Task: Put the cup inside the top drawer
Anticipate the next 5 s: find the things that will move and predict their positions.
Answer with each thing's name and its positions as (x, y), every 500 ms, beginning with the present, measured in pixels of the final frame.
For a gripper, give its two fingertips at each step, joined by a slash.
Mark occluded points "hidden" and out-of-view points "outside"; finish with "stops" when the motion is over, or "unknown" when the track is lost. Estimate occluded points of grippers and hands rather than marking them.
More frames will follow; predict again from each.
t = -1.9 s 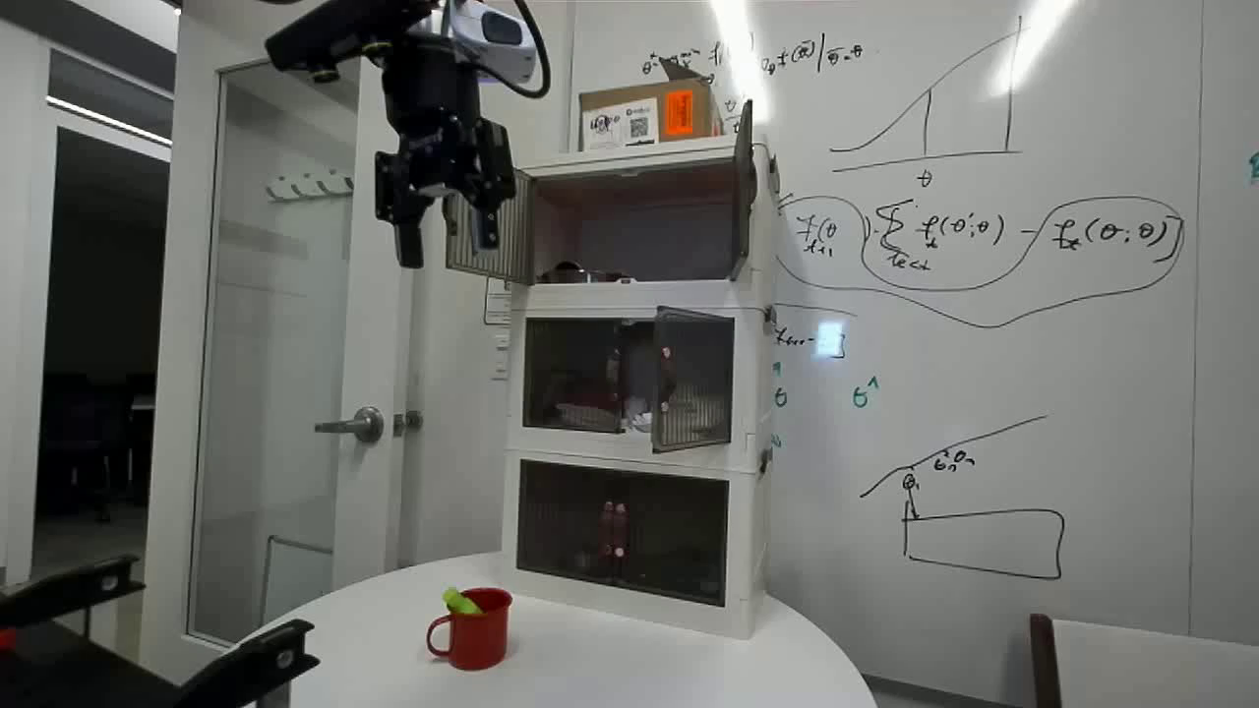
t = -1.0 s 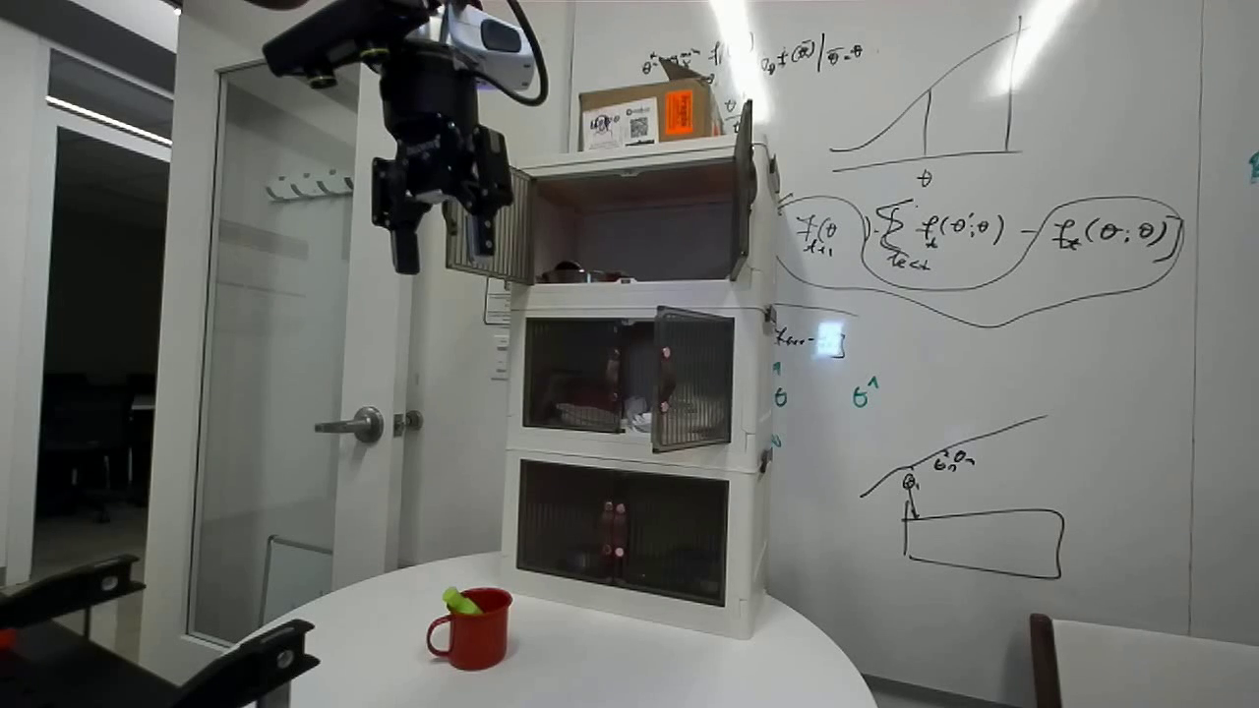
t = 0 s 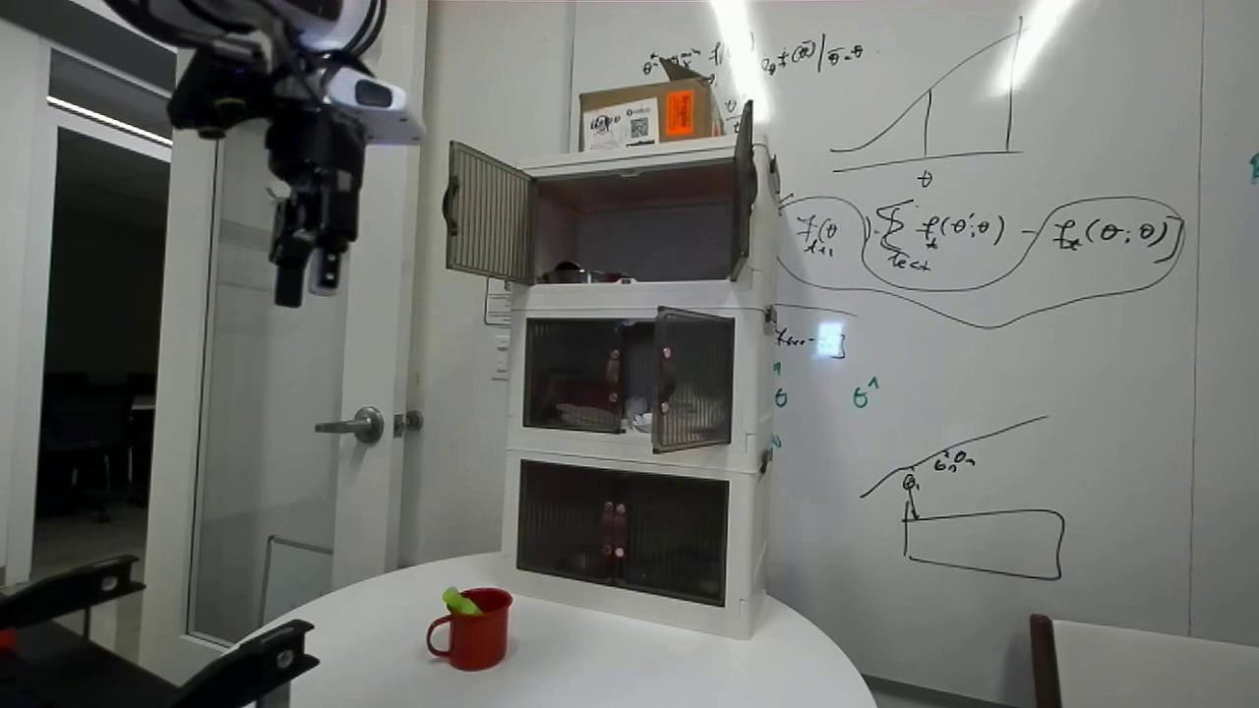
gripper: (332, 294)/(297, 306) (239, 379)/(239, 373) (257, 450)/(263, 435) (304, 489)/(313, 473) (351, 529)/(357, 513) (385, 564)/(390, 548) (402, 590)/(406, 572) (426, 611)/(429, 590) (423, 631)/(427, 609) (429, 636)/(433, 615) (430, 646)/(432, 635)

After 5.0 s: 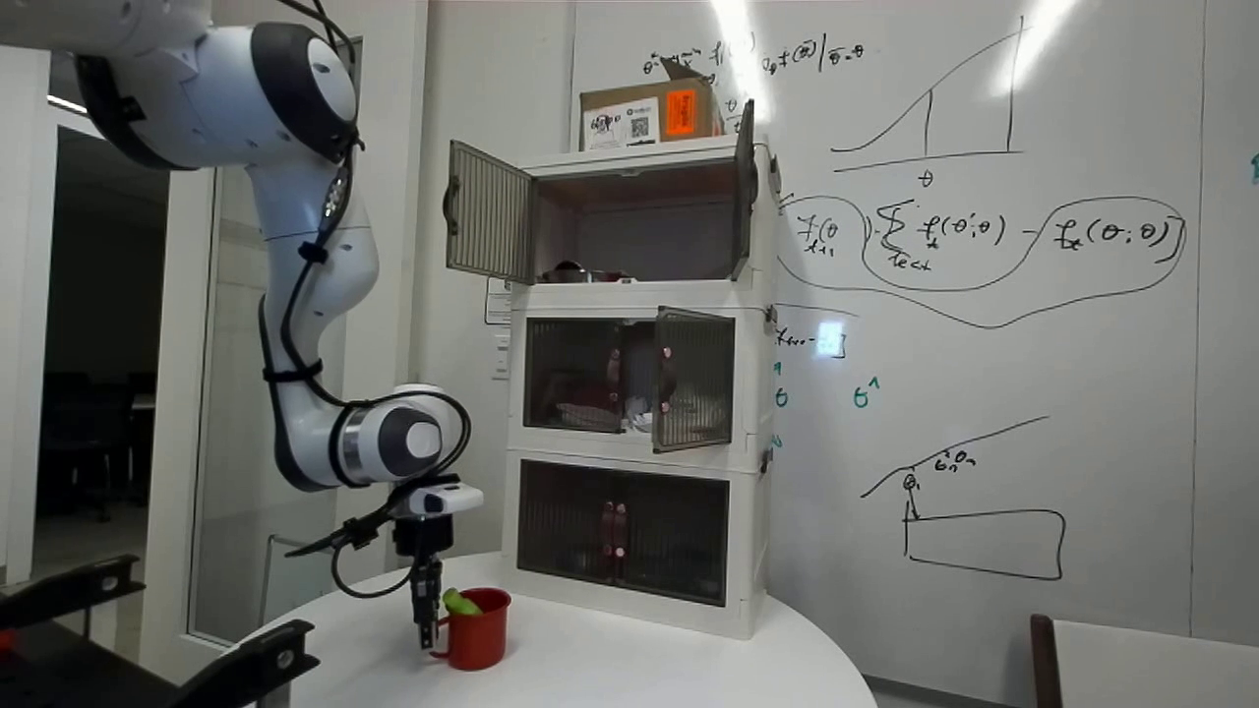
red mug: (472, 627) (470, 627) (464, 618) (441, 556) (442, 463) (466, 383) (510, 334) (550, 279) (564, 247) stops
light green toy: (464, 606) (462, 605) (454, 598) (435, 531) (436, 435) (460, 353) (500, 309) (535, 259) (548, 227) stops
gripper: (430, 646)/(432, 635) (427, 642)/(428, 638) (420, 633)/(421, 629) (396, 571)/(394, 569) (402, 470)/(400, 469) (424, 381)/(423, 381) (471, 342)/(471, 341) (511, 292)/(511, 290) (528, 262)/(528, 260) stops

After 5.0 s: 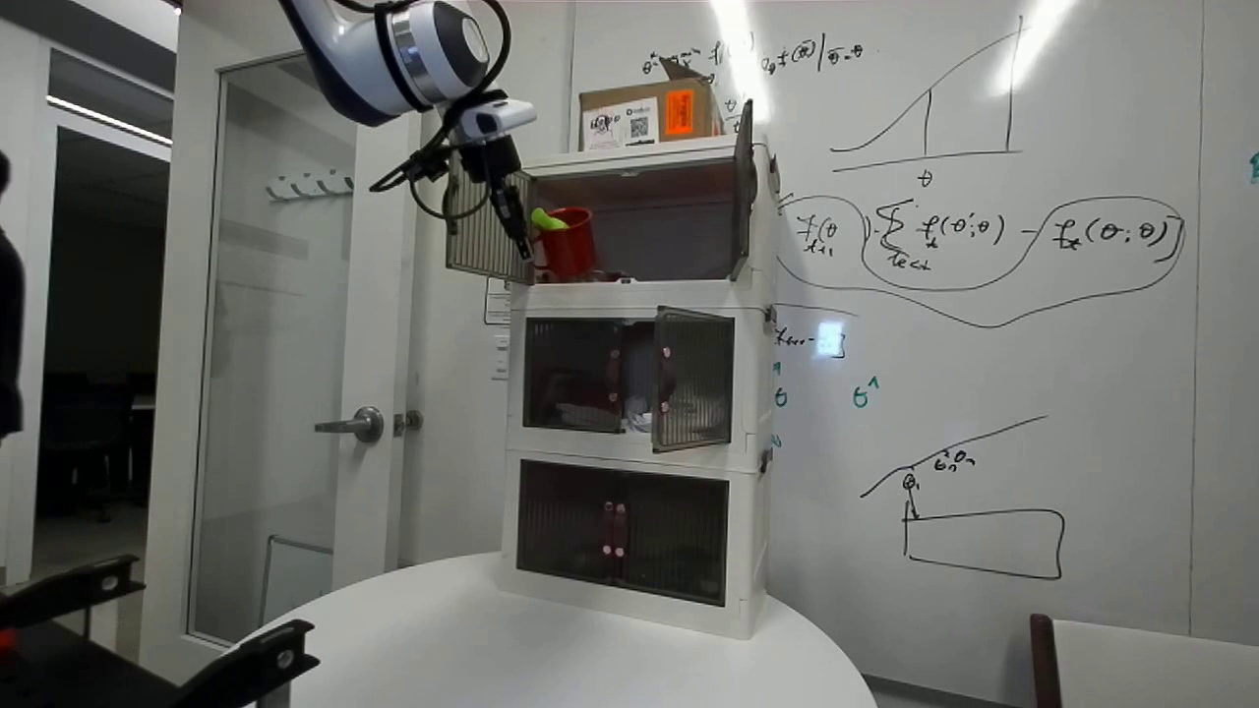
red mug: (565, 242) (581, 240) (606, 241) (632, 242) (647, 248) (659, 256) (659, 264) (657, 272) (660, 281) stops
light green toy: (551, 222) (567, 222) (593, 225) (620, 228) (635, 234) (647, 242) (648, 249) (647, 254) (652, 261) stops
gripper: (529, 260)/(529, 257) (545, 261)/(545, 258) (580, 259)/(580, 257) (605, 260)/(604, 257) (626, 265)/(626, 263) (632, 275)/(632, 273) (633, 280)/(633, 278) (630, 284)/(630, 283) (627, 283)/(626, 281) (625, 280)/(623, 272) (637, 255)/(628, 250)

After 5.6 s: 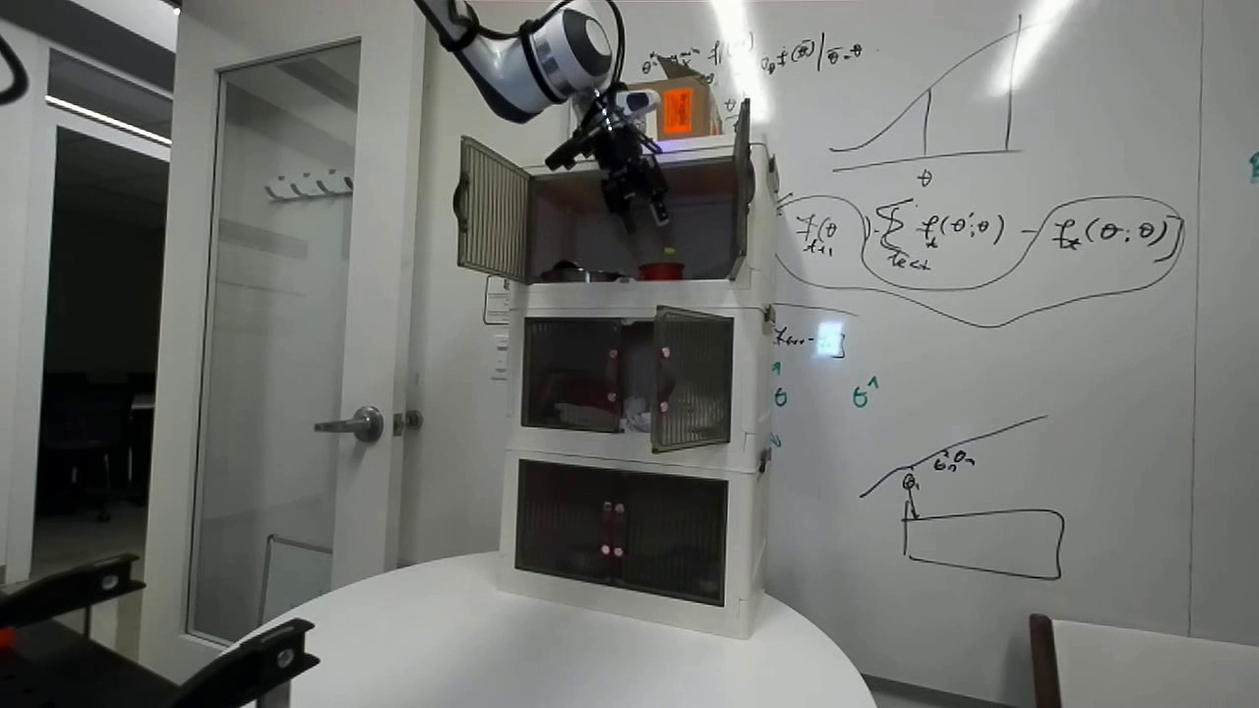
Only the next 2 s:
gripper: (664, 224)/(636, 233) (628, 253)/(588, 258) (604, 222)/(555, 229) (550, 178)/(495, 185) (510, 133)/(451, 142)

